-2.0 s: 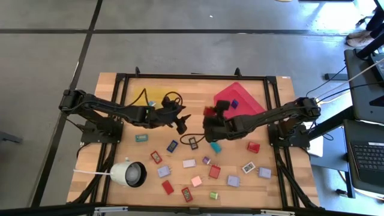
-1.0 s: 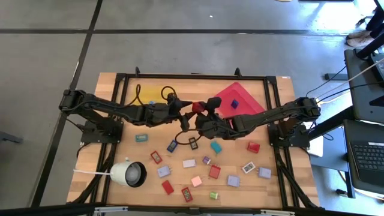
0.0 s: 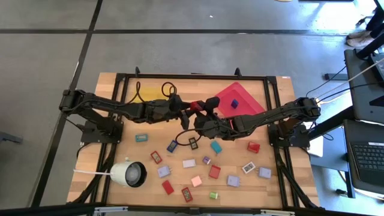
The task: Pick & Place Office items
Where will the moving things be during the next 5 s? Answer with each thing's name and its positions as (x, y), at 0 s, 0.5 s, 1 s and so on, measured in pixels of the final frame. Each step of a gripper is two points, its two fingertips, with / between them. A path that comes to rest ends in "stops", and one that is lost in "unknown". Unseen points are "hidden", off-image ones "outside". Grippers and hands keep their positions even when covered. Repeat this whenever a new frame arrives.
red charger plug: (196, 106) (190, 102) (181, 102) (167, 105) hidden (163, 113) stops
red charger plug: (253, 147) (253, 147) (253, 147) (253, 147) (253, 147) (253, 147) hidden hidden hidden hidden (226, 132)
robot's left gripper: (195, 106)/(198, 110) (193, 106)/(195, 110) (173, 96)/(177, 99) (160, 103)/(164, 106) (162, 109)/(166, 111) (164, 103)/(169, 107) (163, 100)/(167, 104) (163, 100)/(167, 104) (162, 100)/(167, 103) (162, 97)/(167, 101) (168, 94)/(172, 99)
robot's right gripper: (195, 110)/(197, 101) (192, 118)/(194, 106) (213, 117)/(217, 104) (235, 126)/(240, 114) (238, 133)/(244, 123) (246, 142)/(253, 132) (255, 148)/(261, 139) (250, 153)/(255, 143) (251, 155)/(255, 145) (248, 153)/(250, 146) (225, 137)/(228, 129)

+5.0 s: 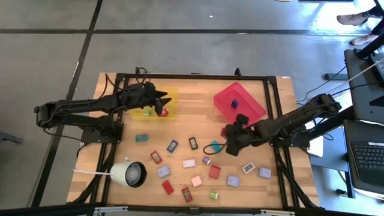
red charger plug: (226, 132) (203, 124) (196, 128) (195, 138) (192, 141) (192, 142) (192, 143) hidden hidden hidden hidden
robot's left gripper: (168, 94)/(172, 99) (178, 108)/(178, 117) (183, 119)/(183, 130) (189, 127)/(187, 138) (195, 137)/(190, 147) (193, 138)/(190, 145) (193, 139)/(190, 145) (188, 120)/(189, 125) (160, 98)/(163, 102) (151, 98)/(155, 101) (150, 99)/(153, 103)
robot's right gripper: (225, 137)/(228, 129) (201, 127)/(202, 117) (198, 135)/(196, 125) (197, 142)/(194, 136) (194, 145)/(190, 138) (194, 145)/(190, 138) (194, 145)/(190, 136) (212, 121)/(213, 109) (232, 122)/(238, 111) (240, 134)/(246, 124) (241, 144)/(247, 133)

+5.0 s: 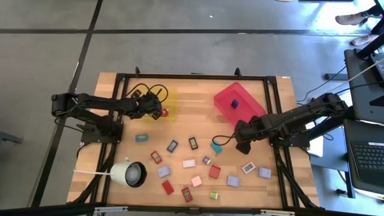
robot's left gripper: (150, 99)/(154, 103) (150, 101)/(155, 106) (154, 100)/(159, 105) (164, 98)/(169, 104) (170, 101)/(175, 108) (172, 103)/(177, 110) stops
robot's right gripper: (241, 143)/(247, 132) (244, 153)/(248, 141) (246, 166)/(247, 153) (249, 176)/(247, 162) (247, 177)/(244, 163) (247, 174)/(244, 166) (247, 171)/(245, 164) (239, 146)/(239, 138) (233, 115)/(235, 108) (232, 101)/(235, 95) (236, 108)/(241, 103)

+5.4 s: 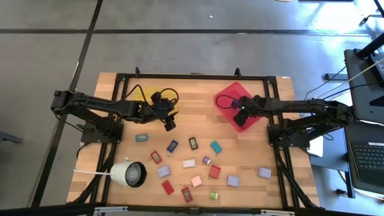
robot's left gripper: (174, 104)/(178, 112) (174, 104)/(178, 112) (174, 104)/(178, 112) (174, 104)/(178, 112) (174, 104)/(178, 112) (176, 113)/(179, 120) (176, 115)/(179, 123) (176, 115)/(179, 123) (176, 114)/(179, 121) (176, 113)/(179, 120) (181, 110)/(184, 118)
robot's right gripper: (239, 113)/(244, 108) (239, 115)/(243, 111) (238, 116)/(243, 110) (238, 112)/(244, 105) (236, 133)/(240, 125) (242, 155)/(244, 146) (258, 170)/(262, 162) (261, 180)/(266, 168) (264, 179)/(265, 166) (264, 175)/(266, 167) (239, 165)/(240, 156)

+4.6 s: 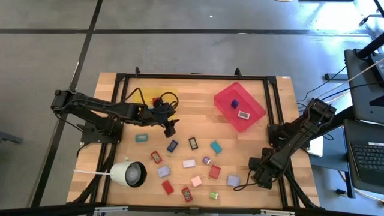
lavender charger plug: hidden hidden (214, 127) (198, 105) (201, 90) (201, 89) (202, 89) (202, 88) (203, 87) (193, 78) (182, 83)
robot's left gripper: (176, 112)/(179, 119) (182, 110)/(185, 119) (185, 110)/(186, 121) (183, 101)/(187, 112) (186, 88)/(192, 98) (195, 89)/(201, 99) (196, 84)/(202, 94) (197, 86)/(201, 93) (197, 86)/(200, 92) (191, 79)/(195, 84) (171, 80)/(175, 83)
robot's right gripper: (264, 176)/(265, 168) (234, 160)/(234, 151) (204, 124)/(205, 114) (194, 111)/(194, 101) (197, 94)/(197, 86) (197, 92)/(198, 84) (198, 93)/(198, 85) (198, 94)/(197, 86) (197, 96)/(196, 87) (195, 96)/(195, 87) (195, 106)/(196, 98)

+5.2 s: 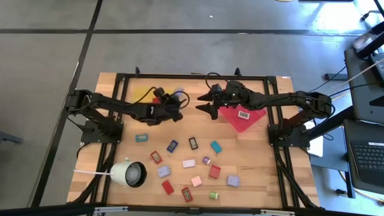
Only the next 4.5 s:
teal eraser: (216, 147) (216, 147) (216, 147) (216, 147) (216, 147) (216, 147) hidden hidden hidden (224, 119)
robot's left gripper: (175, 94)/(177, 98) (160, 107)/(162, 111) (156, 105)/(160, 110) (162, 101)/(166, 107) (167, 105)/(171, 112) (167, 106)/(171, 112) (167, 106)/(171, 113) (169, 112)/(172, 119) stops
robot's right gripper: (195, 107)/(197, 99) (196, 108)/(197, 99) (196, 108)/(197, 99) (197, 110)/(198, 102) (218, 135)/(218, 125) (216, 142)/(221, 134) (215, 151)/(220, 143) (214, 152)/(219, 143) (218, 151)/(219, 145) (223, 135)/(225, 129)

